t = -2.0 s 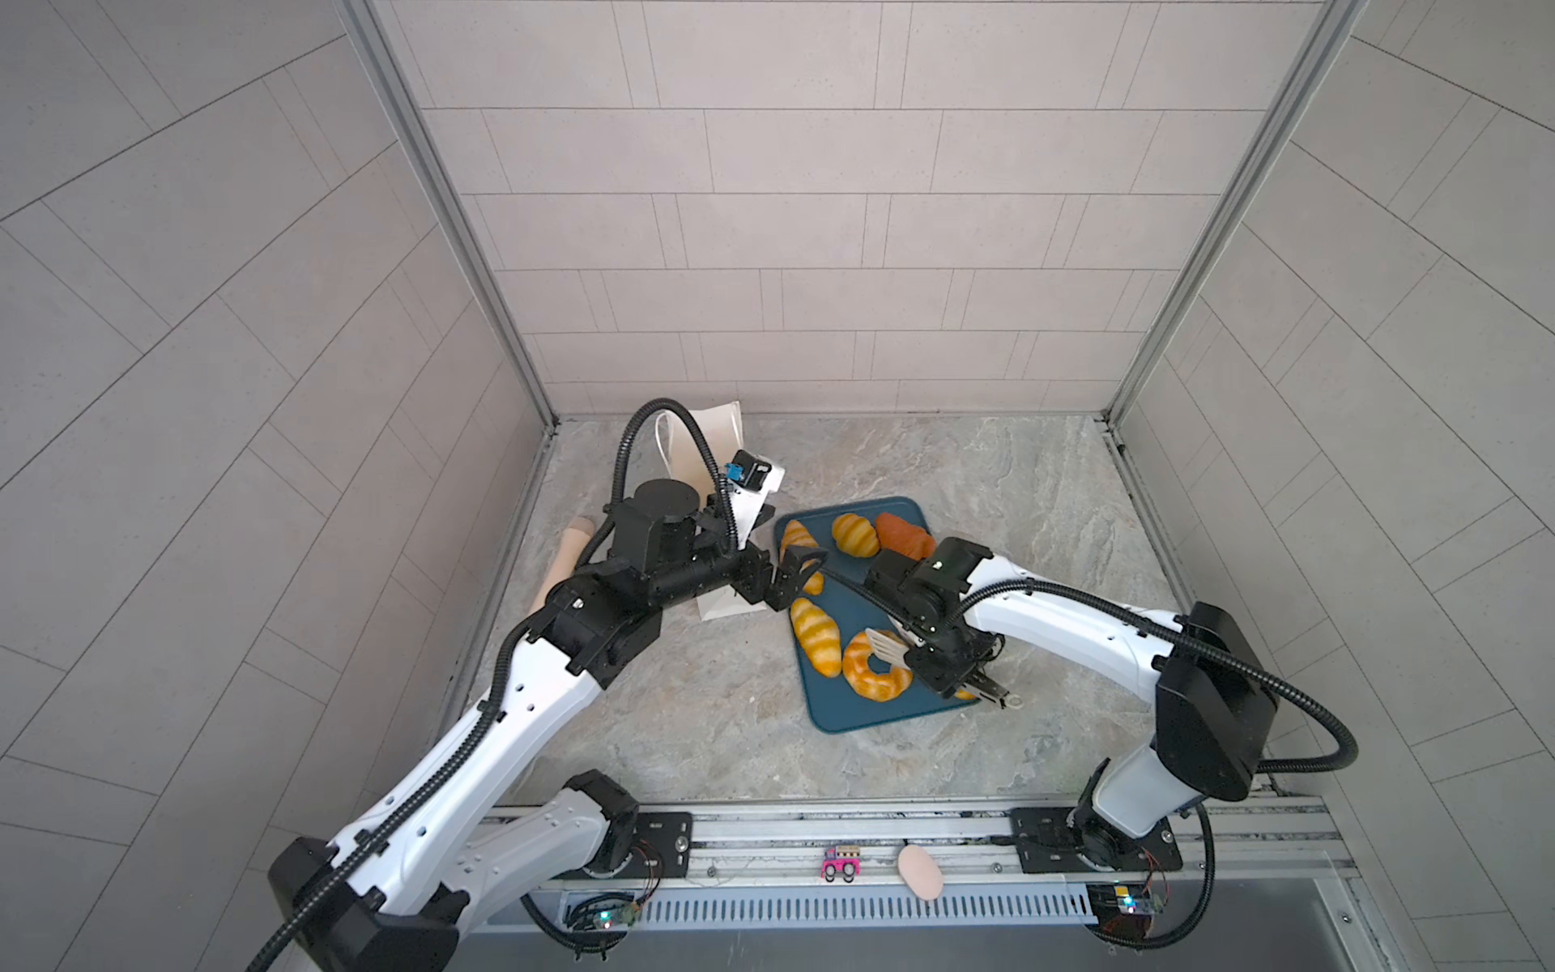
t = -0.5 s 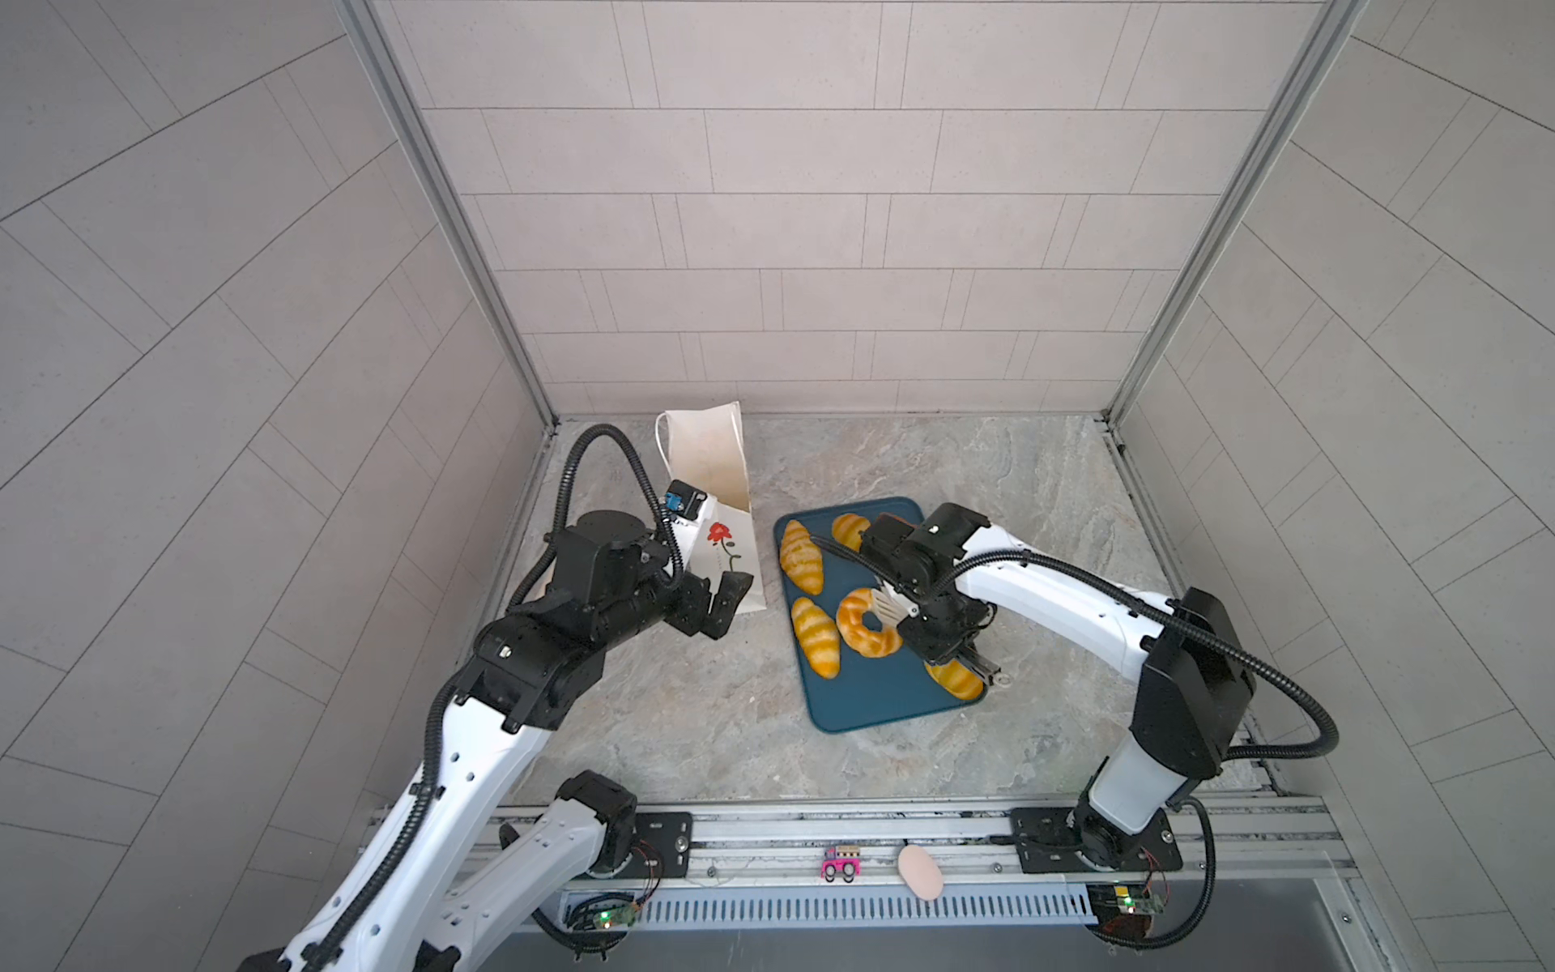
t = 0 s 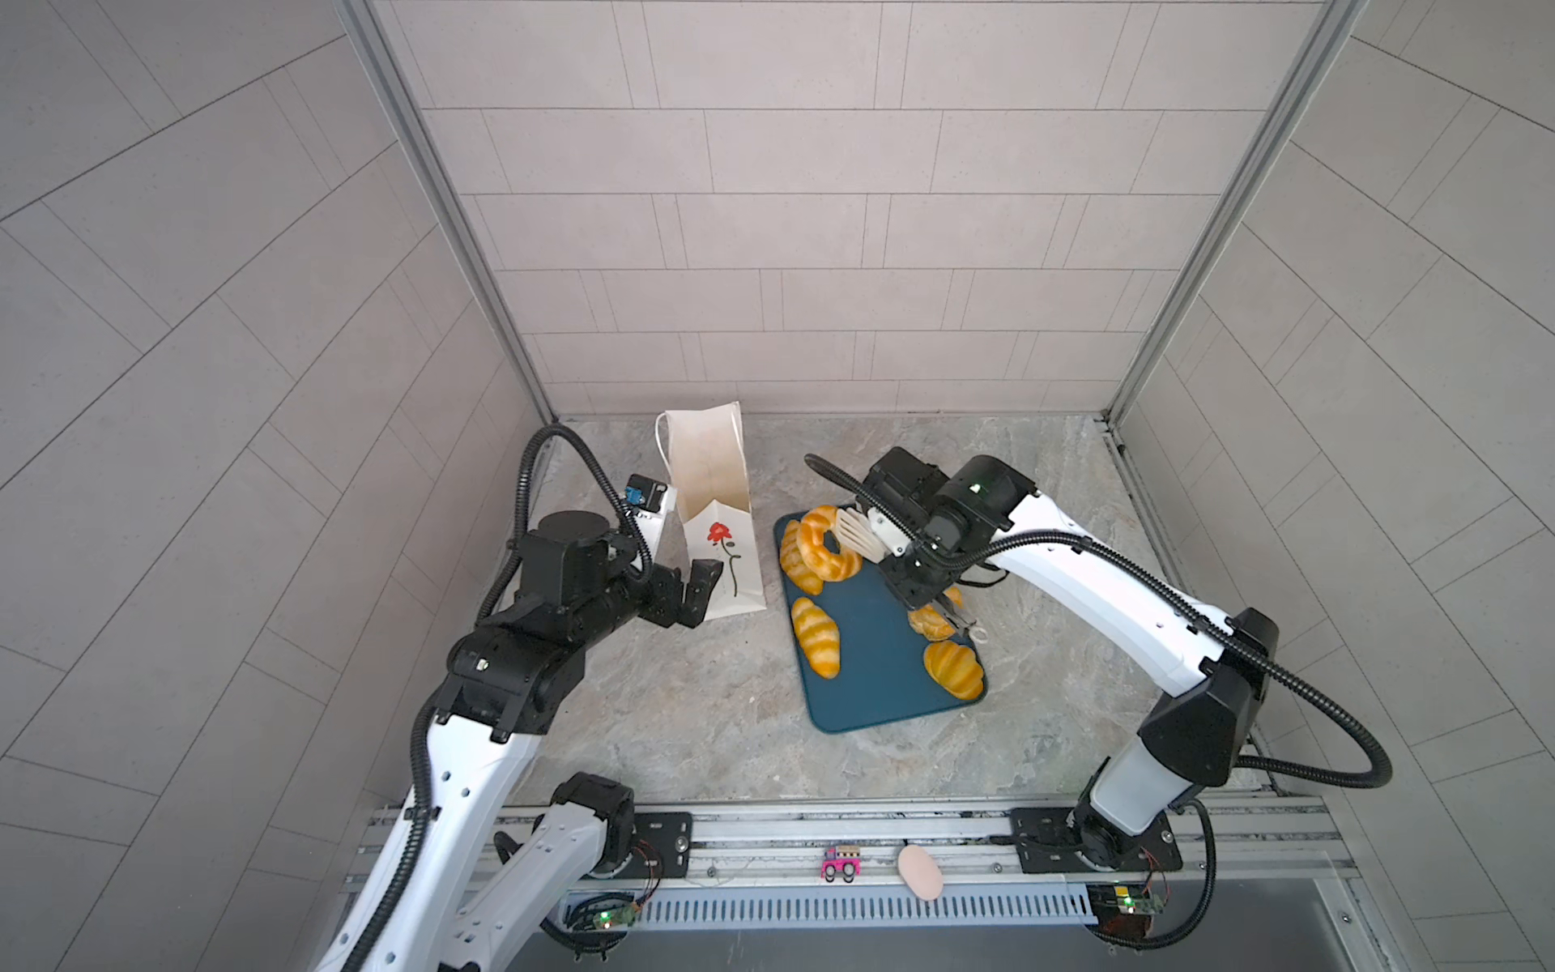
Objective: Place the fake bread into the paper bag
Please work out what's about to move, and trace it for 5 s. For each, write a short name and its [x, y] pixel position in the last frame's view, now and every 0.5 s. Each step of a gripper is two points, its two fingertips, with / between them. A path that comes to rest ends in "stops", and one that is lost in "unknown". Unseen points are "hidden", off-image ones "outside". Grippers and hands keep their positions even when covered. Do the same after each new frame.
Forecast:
ring-shaped bread: [829, 542] [780, 481] [724, 430] [697, 438] [698, 455] [700, 469] hidden hidden hidden hidden hidden
white-tipped metal tongs: [899, 566] [863, 513] [809, 469] [781, 471] [777, 482] [771, 487] [764, 487] [785, 501] [865, 543] [982, 614] [1018, 684]
left gripper: [724, 561]/[690, 559] [702, 537]/[666, 537] [700, 522]/[656, 525] [689, 521]/[648, 523] [688, 525]/[646, 528] [689, 528]/[647, 530] [694, 530]/[651, 532] [703, 533]/[659, 534] [727, 542]/[685, 538] [794, 556]/[757, 545] [846, 575]/[817, 561]
right gripper: [882, 566]/[899, 544] [845, 513]/[865, 491] [799, 474]/[819, 452] [773, 478]/[793, 456] [765, 487]/[785, 465] [764, 491]/[784, 469] [759, 494]/[780, 469] [782, 509]/[803, 483] [862, 551]/[881, 525] [972, 622]/[995, 600] [1000, 681]/[1027, 662]

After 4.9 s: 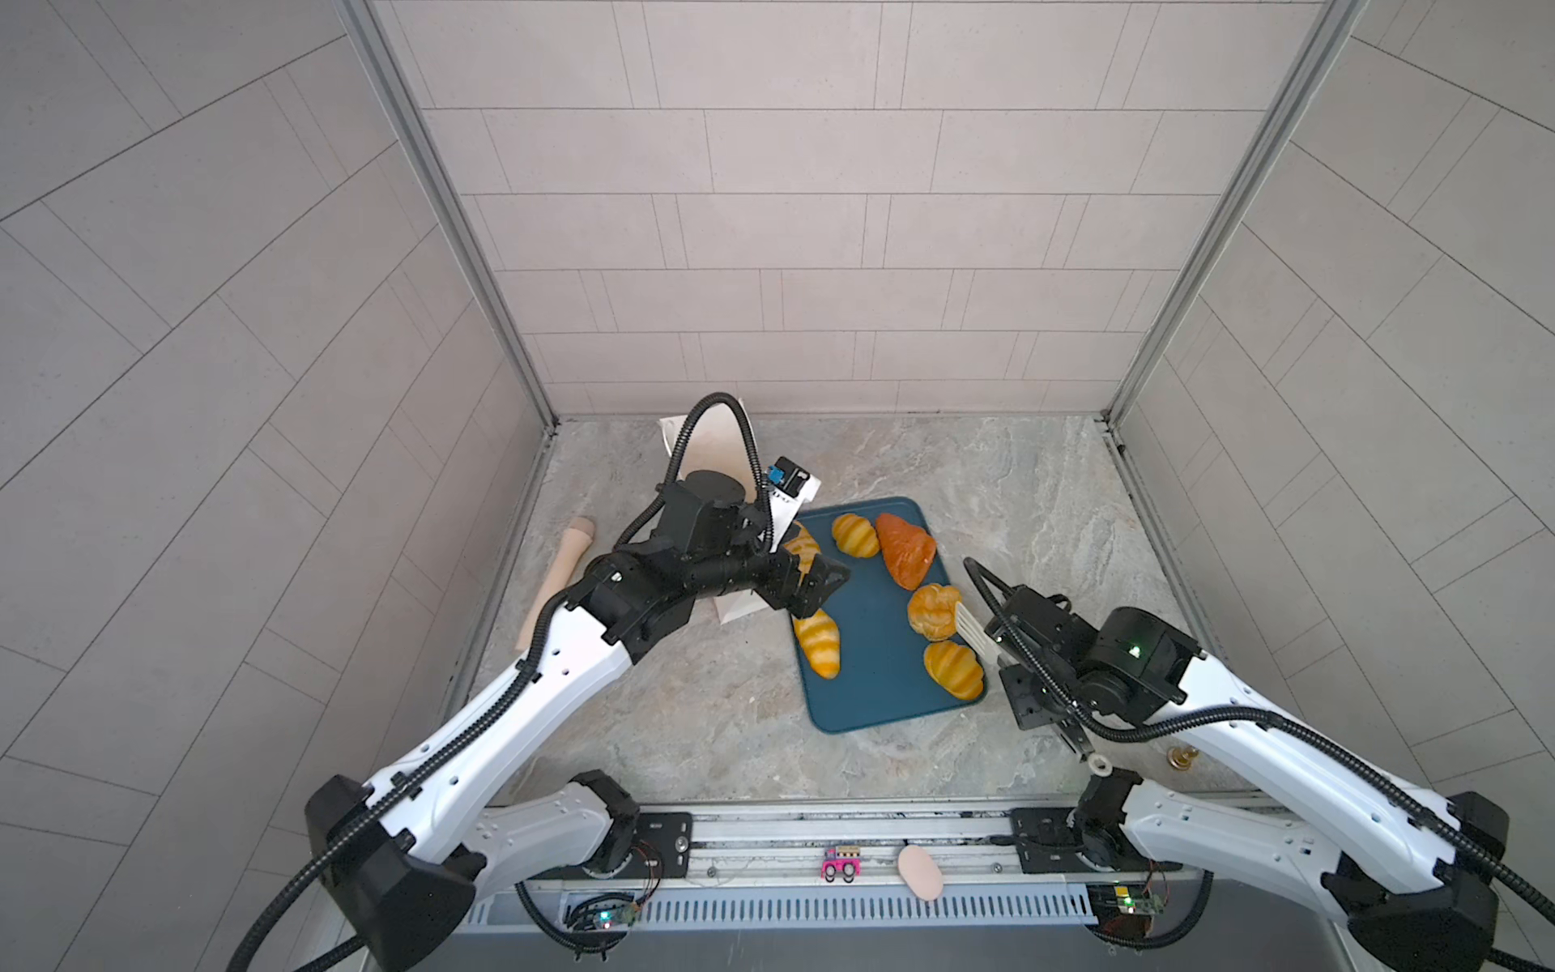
oval striped bread roll: [955, 671] [954, 671] [952, 670] [949, 666] [946, 662] [929, 635] [874, 578] [800, 514] [767, 473] [726, 465] [719, 486]
white-tipped metal tongs: [1020, 680] [1007, 699] [995, 713] [989, 704] [984, 696] [976, 678] [932, 628] [866, 560] [845, 518] [802, 504] [788, 498]
left gripper: [848, 573]/[819, 559] [837, 580]/[809, 567] [827, 585]/[800, 573] [820, 581]/[792, 571] [812, 577]/[783, 569] [799, 566]/[768, 558] [772, 550]/[738, 544] [738, 535]/[700, 532] [716, 526]/[677, 526] stops
right gripper: [1003, 678]/[1030, 659] [989, 694]/[1015, 673] [975, 706]/[1002, 684] [969, 699]/[992, 679] [962, 693]/[983, 673] [957, 674]/[975, 655] [917, 625]/[934, 605] [853, 560]/[870, 540] [837, 523]/[854, 502] [795, 510]/[812, 488] [781, 505]/[801, 481]

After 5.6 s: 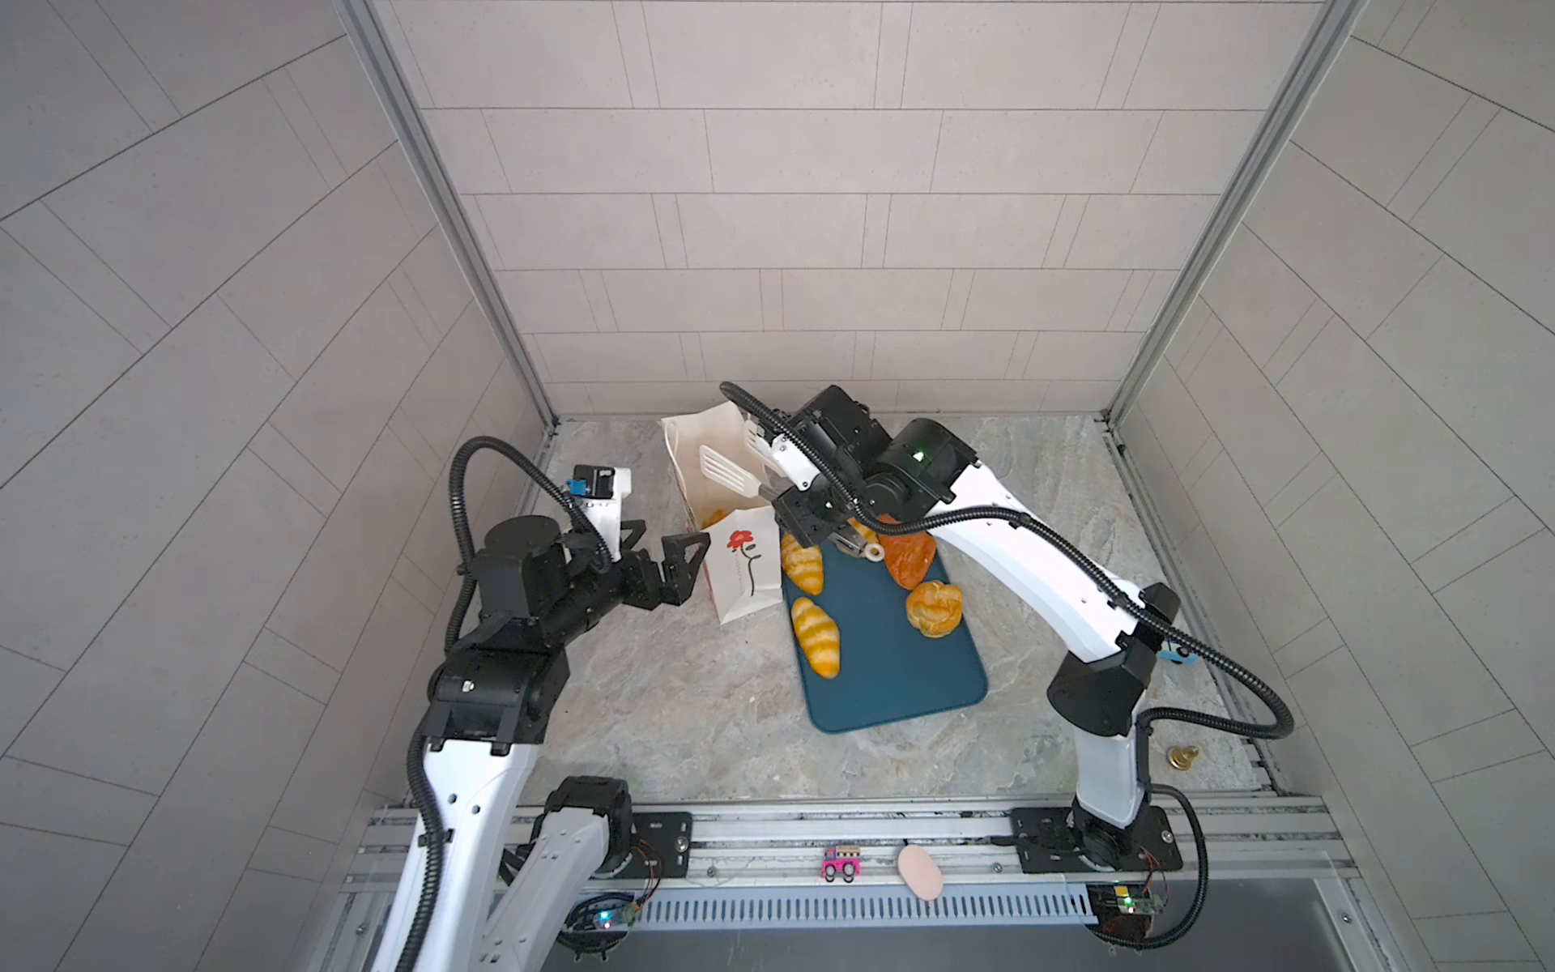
long striped yellow bread: [816, 637] [816, 637] [816, 637] [816, 637] [816, 637] [816, 637] [816, 637] [818, 637] [829, 629] [846, 603] [834, 554]
white-tipped metal tongs: [782, 491] [799, 486] [863, 503] [880, 576] [874, 645] [862, 665] [853, 668] [854, 668] [871, 661] [899, 640] [896, 604]
left gripper: [709, 535]/[668, 535] [719, 532]/[675, 532] [731, 537]/[685, 535] [739, 543]/[695, 539] [743, 544]/[699, 539] [747, 551]/[707, 546] [745, 553]/[706, 548] [742, 553]/[703, 547] [739, 552]/[701, 546] [736, 547]/[700, 542] [734, 535]/[700, 531]
right gripper: [775, 501]/[799, 474] [792, 498]/[819, 471] [853, 513]/[880, 486] [867, 583]/[894, 557] [855, 648]/[882, 623] [844, 666]/[871, 641] [835, 668]/[862, 644] [835, 667]/[858, 645] [851, 659]/[871, 639] [879, 638]/[898, 618] [884, 605]/[902, 585]

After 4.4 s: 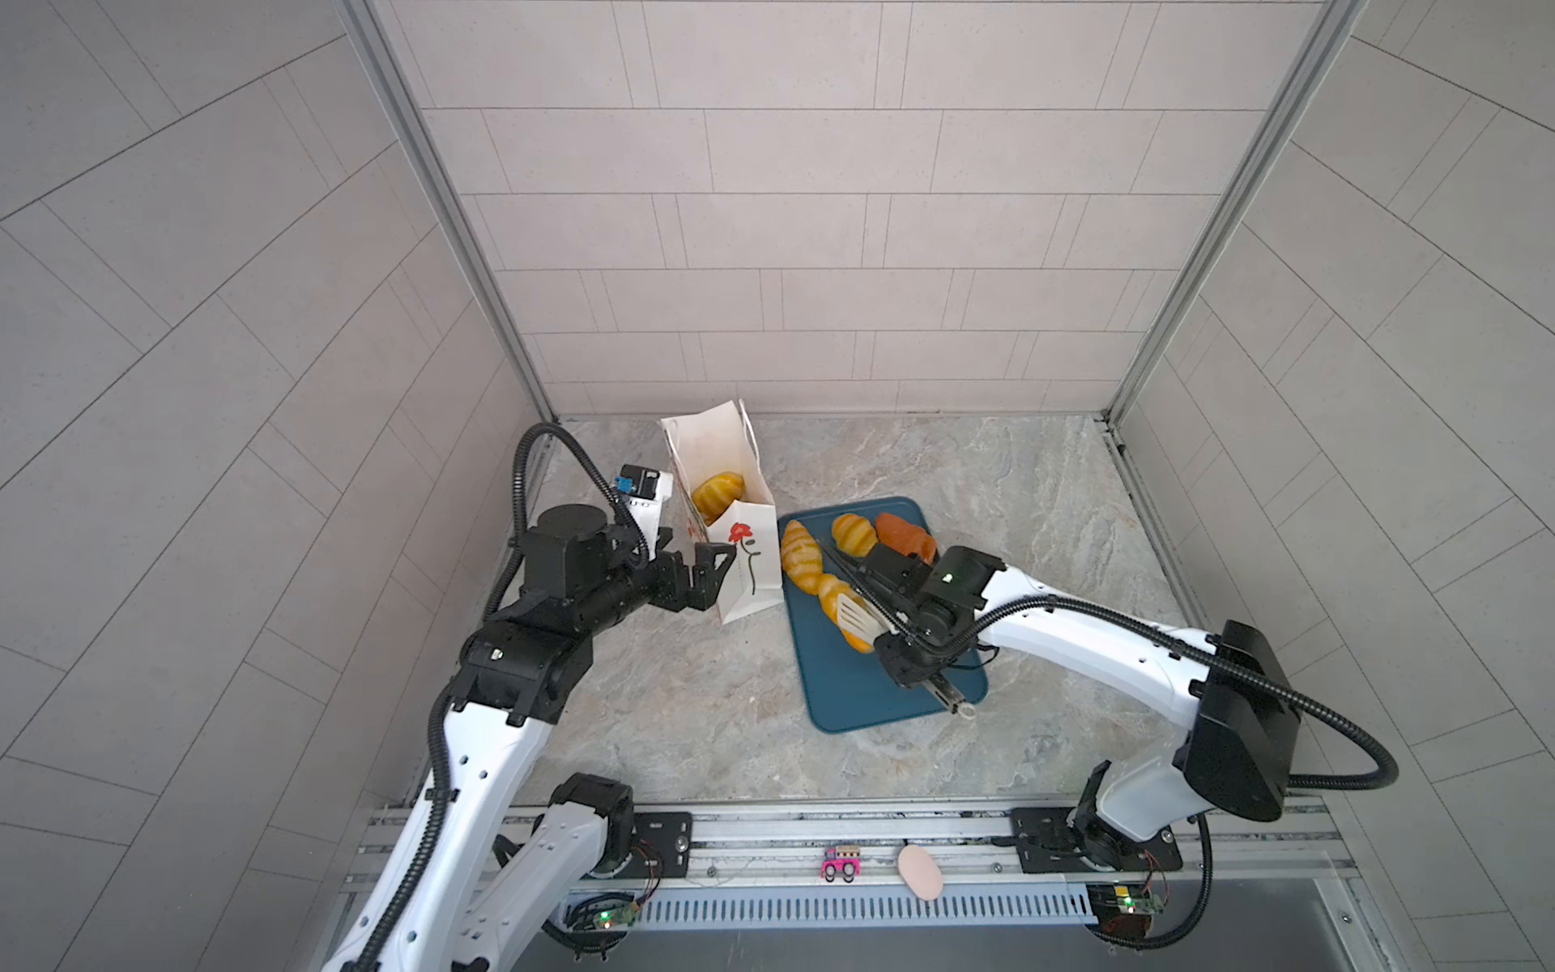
long striped yellow bread: [848, 612] [838, 564] [816, 513] [780, 464] [733, 454] [707, 449] [712, 453] hidden hidden hidden hidden
white-tipped metal tongs: [899, 646] [899, 612] [884, 571] [856, 526] [808, 509] [779, 497] [778, 494] [777, 492] [802, 504] [899, 535] [982, 605]
left gripper: [736, 549]/[700, 544] [734, 537]/[700, 532] [736, 527]/[702, 525] [729, 522]/[695, 520] [720, 521]/[686, 520] [713, 521]/[679, 521] [710, 522]/[677, 524] [711, 522]/[675, 525] [719, 523]/[682, 525] [729, 525]/[690, 527] [782, 549]/[746, 542]
right gripper: [877, 644]/[897, 625] [887, 612]/[904, 593] [875, 573]/[894, 554] [849, 534]/[868, 514] [803, 516]/[822, 497] [774, 505]/[794, 484] [771, 504]/[794, 480] [770, 503]/[794, 477] [793, 512]/[816, 487] [892, 542]/[914, 515] [969, 612]/[994, 588]

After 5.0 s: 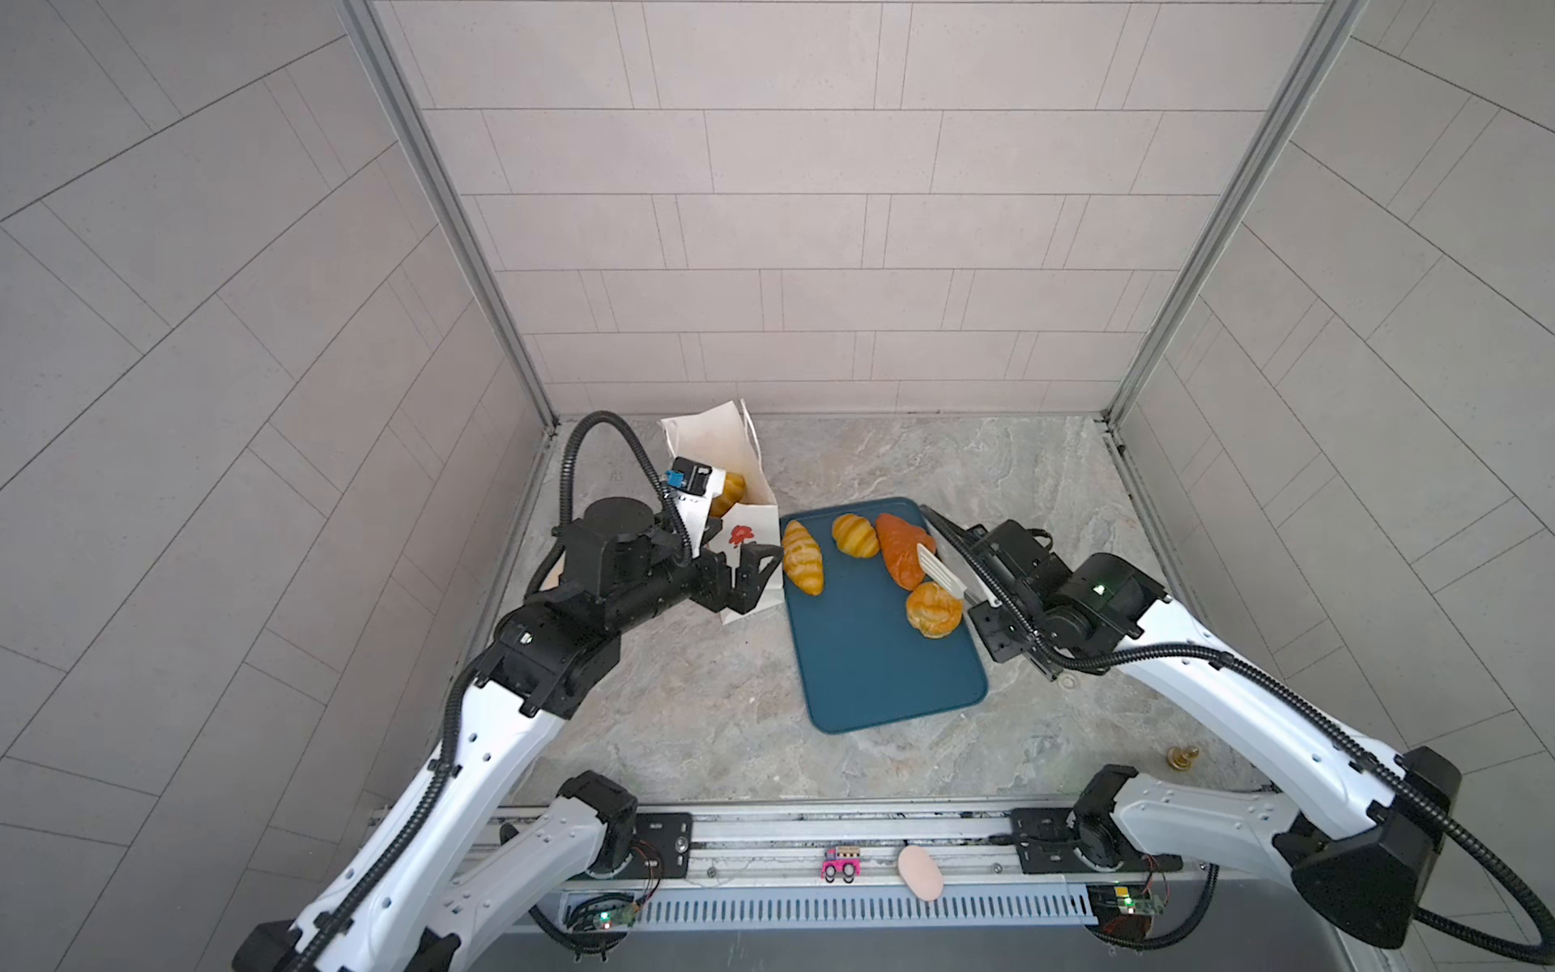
round knotted bun: [935, 610] [935, 610] [935, 610] [933, 607] [933, 607] [930, 604] [928, 601] [925, 593] [919, 578] [876, 535] [811, 489]
white-tipped metal tongs: [982, 605] [994, 651] [982, 659] [967, 649] [967, 644] [964, 637] [962, 634] [965, 627] [970, 616] [939, 583] [890, 548]
left gripper: [782, 549]/[746, 542] [819, 566]/[790, 559] [819, 564]/[790, 556] [816, 561]/[787, 554] [816, 559]/[787, 554] [813, 557]/[784, 552] [809, 556]/[781, 552] [804, 555]/[777, 552] [797, 553]/[771, 550] [773, 541]/[746, 542] [740, 529]/[711, 533]
right gripper: [969, 612]/[994, 588] [977, 649]/[1003, 629] [962, 654]/[989, 634] [950, 644]/[977, 625] [952, 639]/[977, 620] [944, 634]/[968, 613] [939, 629]/[962, 608] [942, 623]/[963, 603] [950, 614]/[969, 594] [927, 584]/[946, 565] [880, 552]/[899, 531]

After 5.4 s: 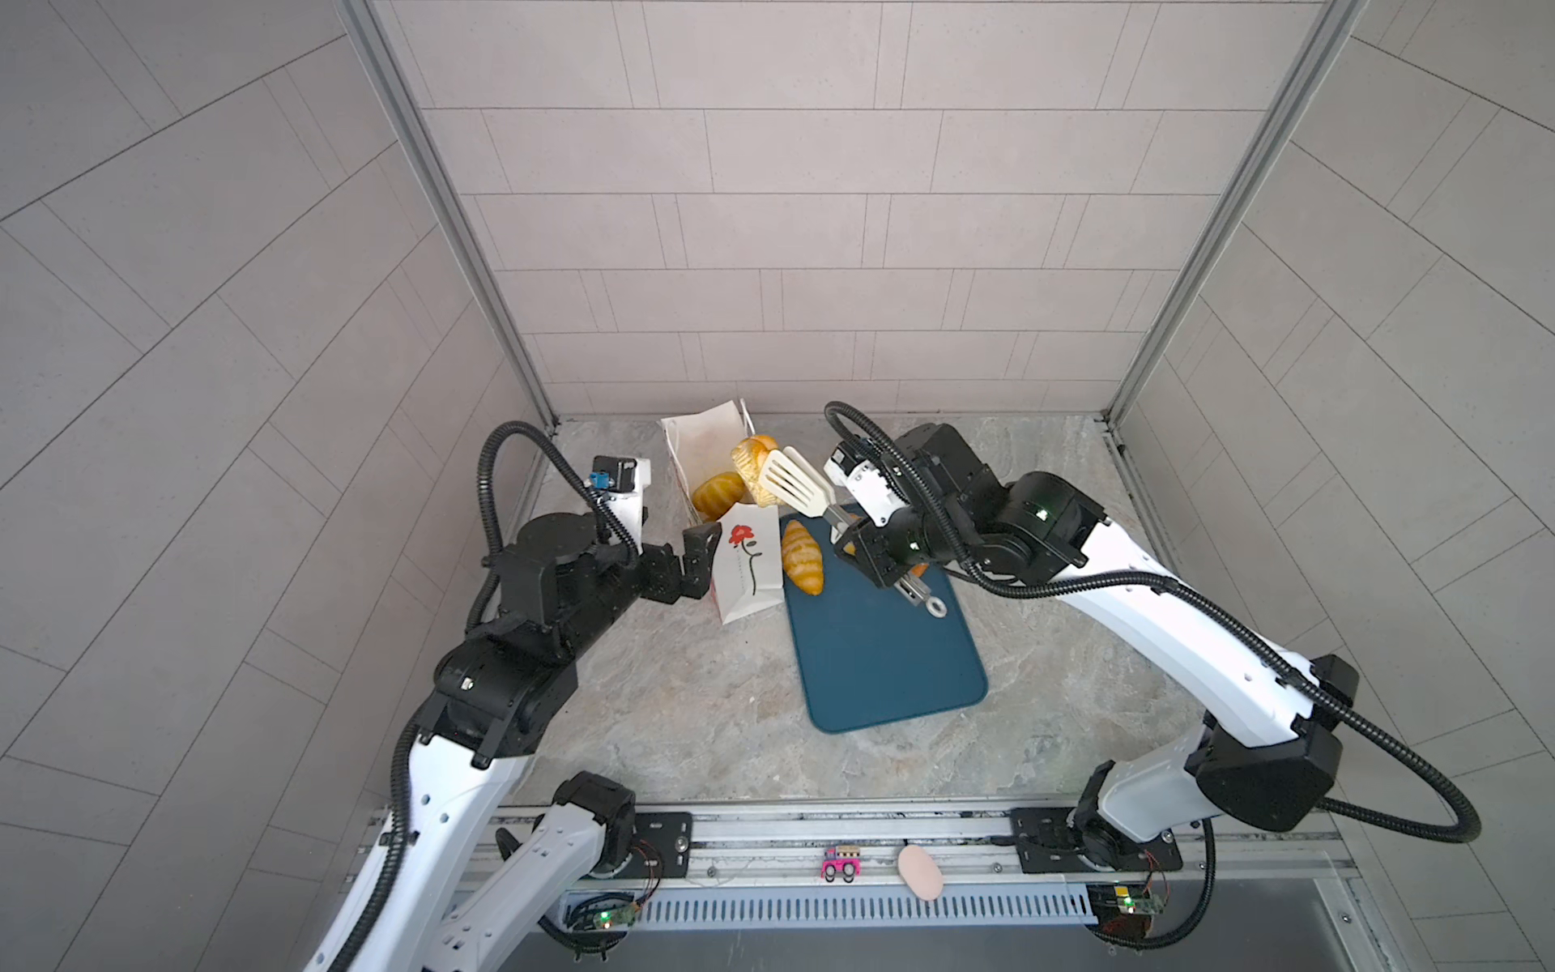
round knotted bun: [758, 464] [730, 452] [718, 451] hidden hidden hidden hidden hidden hidden hidden hidden
white-tipped metal tongs: [848, 525] [812, 508] [790, 495] [785, 491] [832, 502] [910, 540] [924, 586] [906, 594] [897, 595] [908, 605] [925, 592]
left gripper: [719, 525]/[688, 530] [721, 528]/[688, 531] [722, 530]/[688, 532] [725, 531]/[691, 532] [745, 534]/[711, 534] [764, 535]/[732, 535] [764, 533]/[734, 535] [760, 537]/[731, 539] stops
right gripper: [841, 530]/[860, 508] [804, 514]/[824, 492] [782, 503]/[805, 480] [776, 502]/[802, 475] [822, 514]/[849, 485] [899, 549]/[925, 523] [900, 584]/[927, 561] [882, 592]/[910, 570] [875, 593]/[904, 571] [884, 597]/[912, 577] [904, 588]/[927, 571]

